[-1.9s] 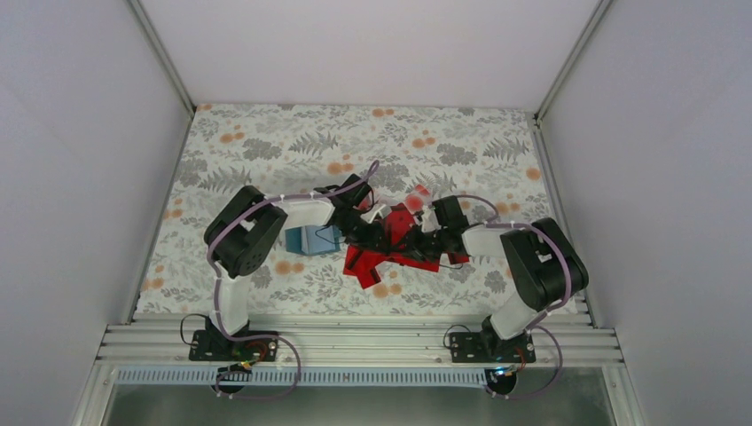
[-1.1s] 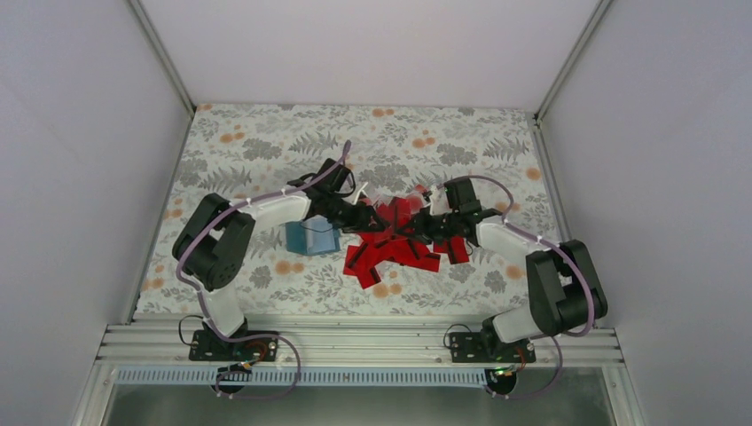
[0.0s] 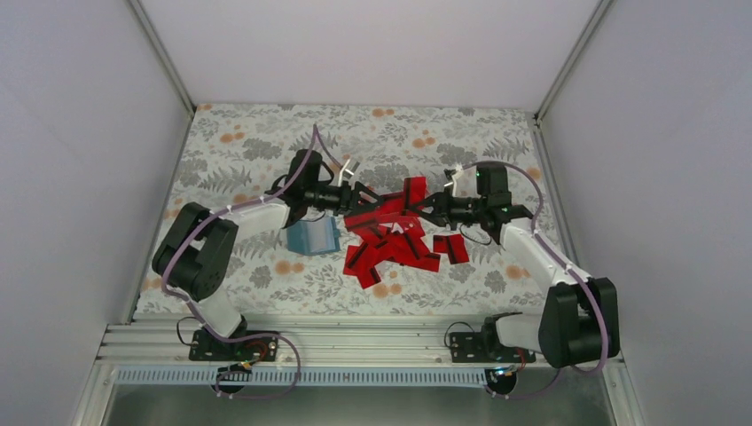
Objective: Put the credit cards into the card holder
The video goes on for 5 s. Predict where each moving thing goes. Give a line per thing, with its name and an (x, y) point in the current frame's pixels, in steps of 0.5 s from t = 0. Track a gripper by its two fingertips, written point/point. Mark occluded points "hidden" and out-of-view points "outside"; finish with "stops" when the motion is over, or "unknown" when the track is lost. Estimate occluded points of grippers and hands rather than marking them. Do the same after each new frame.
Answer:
red credit card with black stripe: (391, 204) (385, 195) (377, 187) (362, 167) (353, 147) (347, 126) (338, 131) (314, 167) (313, 189) (317, 157) (327, 124)
red credit card: (414, 193) (413, 197) (411, 205) (411, 223) (411, 231) stops
robot's left gripper: (375, 207)/(383, 202) (384, 194)/(385, 193) (365, 186)/(366, 186) (346, 171)/(347, 171) (342, 143)/(342, 142) (337, 132)/(337, 131) (325, 131)/(325, 131) (303, 172)/(304, 172) (305, 204)/(305, 204) (305, 160)/(305, 159) (318, 131)/(318, 131)
robot's right gripper: (412, 208)/(412, 208) (410, 197)/(411, 198) (407, 201)/(417, 212) (400, 197)/(416, 209) (382, 148)/(388, 162) (358, 120)/(359, 130) (349, 107)/(354, 120) (383, 193)/(398, 200) (347, 217)/(360, 223) (337, 166)/(343, 175) (334, 114)/(333, 122)

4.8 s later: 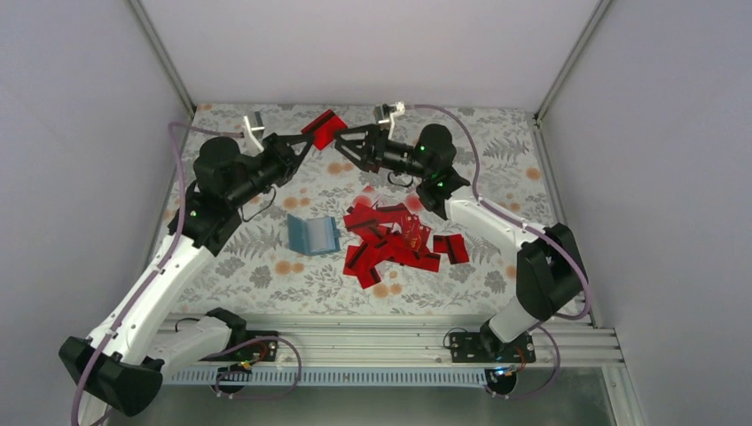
red credit card with black stripe: (324, 128) (329, 120) (340, 123) (353, 142) (351, 156) (346, 163) (345, 164) (344, 164) (338, 164) (316, 185) (293, 210)
robot's left gripper: (312, 137)/(312, 137) (317, 127)/(317, 127) (311, 138)/(320, 123) (303, 159)/(317, 154) (324, 167)/(331, 165) (343, 171)/(346, 170) (344, 165)/(347, 165) (342, 168)/(344, 168) (339, 168)/(339, 168) (299, 201)/(300, 201) (283, 222)/(283, 221)
robot's right gripper: (334, 134)/(335, 145) (330, 109)/(330, 111) (333, 109)/(333, 110) (348, 130)/(348, 131) (344, 148)/(344, 149) (337, 157)/(337, 158) (337, 159)/(337, 160) (336, 157)/(336, 158) (334, 155)/(334, 161) (325, 192)/(338, 201) (309, 226)/(327, 232)

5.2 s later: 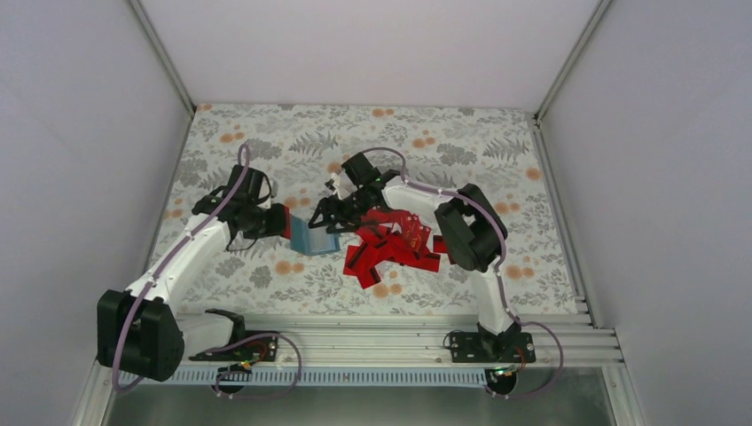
red credit card with black stripe: (282, 222) (283, 227) (283, 233) (273, 226) (263, 222) (264, 230) (269, 234) (273, 233) (278, 231) (282, 229) (283, 226)
blue card holder: (313, 235) (308, 237) (303, 240) (295, 239) (289, 238) (291, 238) (291, 239) (292, 234) stops
robot's left gripper: (283, 225)/(284, 225) (284, 233)/(284, 233) (284, 235)/(284, 235) (270, 221)/(270, 220) (263, 224)/(264, 224) (263, 237)/(264, 237) (269, 237)/(269, 237) (270, 236)/(271, 236) (277, 236)/(277, 236) (284, 236)/(285, 236) (285, 230)/(285, 229)
robot's right gripper: (310, 226)/(327, 232) (308, 233)/(326, 239) (290, 237)/(307, 242) (278, 231)/(293, 236) (265, 224)/(277, 228) (259, 221)/(270, 225) (265, 218)/(277, 223) (276, 226)/(289, 230) (289, 260)/(300, 259) (305, 254)/(319, 254) (308, 232)/(322, 235)

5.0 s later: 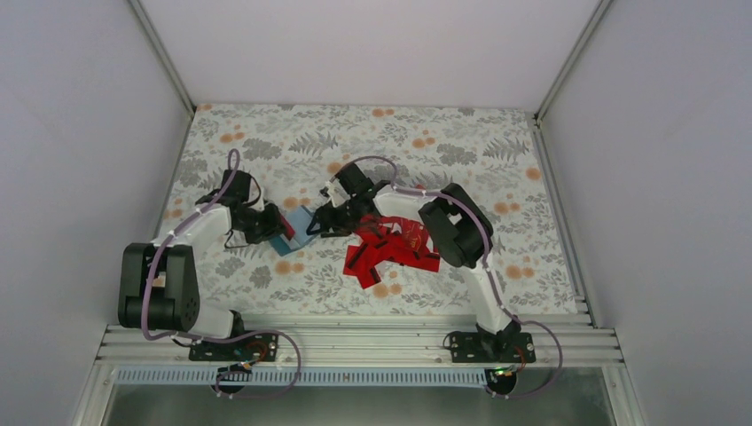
red credit card with black stripe: (283, 226) (282, 231) (281, 235) (290, 242) (293, 238) (294, 235) (291, 240) (289, 233) (281, 229) (273, 226) (278, 222)
robot's left gripper: (285, 230)/(286, 229) (289, 234)/(289, 234) (283, 240)/(284, 240) (291, 248)/(291, 248) (295, 236)/(296, 235) (296, 240)/(296, 240) (293, 245)/(293, 245) (291, 238)/(292, 237) (286, 233)/(286, 233) (270, 235)/(271, 234) (288, 218)/(288, 218)
robot's right gripper: (308, 232)/(322, 235) (308, 231)/(321, 234) (310, 230)/(324, 233) (319, 225)/(332, 228) (339, 219)/(352, 224) (344, 219)/(357, 224) (344, 221)/(358, 225) (342, 217)/(356, 222) (321, 189)/(333, 193) (290, 201)/(302, 201) (314, 220)/(327, 221)

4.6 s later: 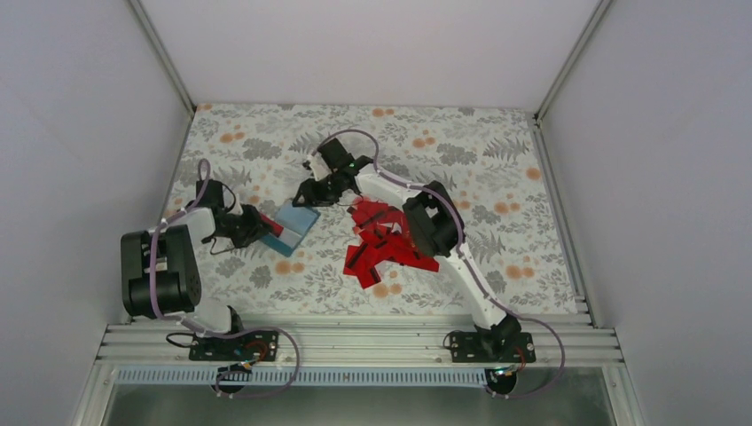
red credit card with black stripe: (270, 225) (281, 222) (291, 218) (297, 218) (300, 220) (302, 222) (303, 222) (303, 226) (304, 234) (307, 240) (308, 240)
blue card holder: (290, 228) (301, 228) (311, 228) (314, 228) (314, 228) (314, 228) (314, 228) (312, 230) stops
robot's left gripper: (271, 229)/(272, 228) (292, 220)/(292, 220) (294, 221)/(294, 221) (299, 224)/(299, 224) (303, 225)/(303, 225) (306, 231)/(306, 231) (306, 230)/(306, 230) (305, 231)/(305, 231) (305, 241)/(306, 241) (308, 246)/(308, 246) (309, 247)/(309, 247)
robot's right gripper: (295, 205)/(307, 205) (319, 224)/(332, 224) (326, 221)/(340, 222) (326, 222)/(339, 223) (326, 222)/(339, 223) (326, 222)/(339, 223) (326, 221)/(339, 223) (324, 220)/(334, 221) stops

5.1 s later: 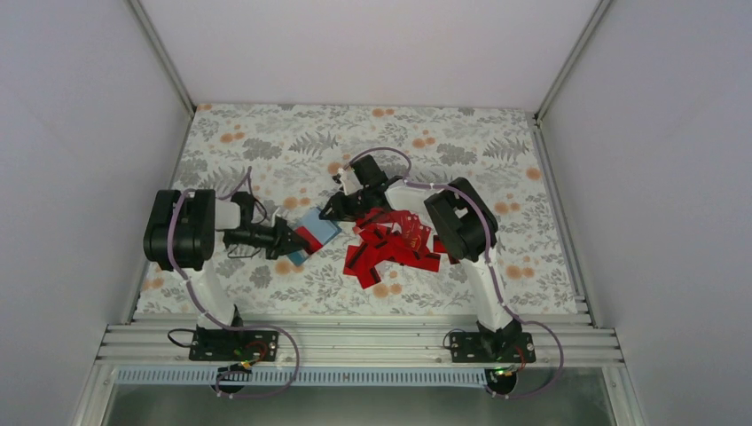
robot's left gripper: (308, 245)/(308, 244) (304, 240)/(304, 240) (305, 238)/(305, 237) (308, 238)/(308, 238) (309, 239)/(309, 239) (309, 239)/(309, 239) (311, 238)/(311, 237) (315, 236)/(317, 232) (312, 242)/(322, 228) (301, 246)/(320, 224) (294, 251)/(317, 229)

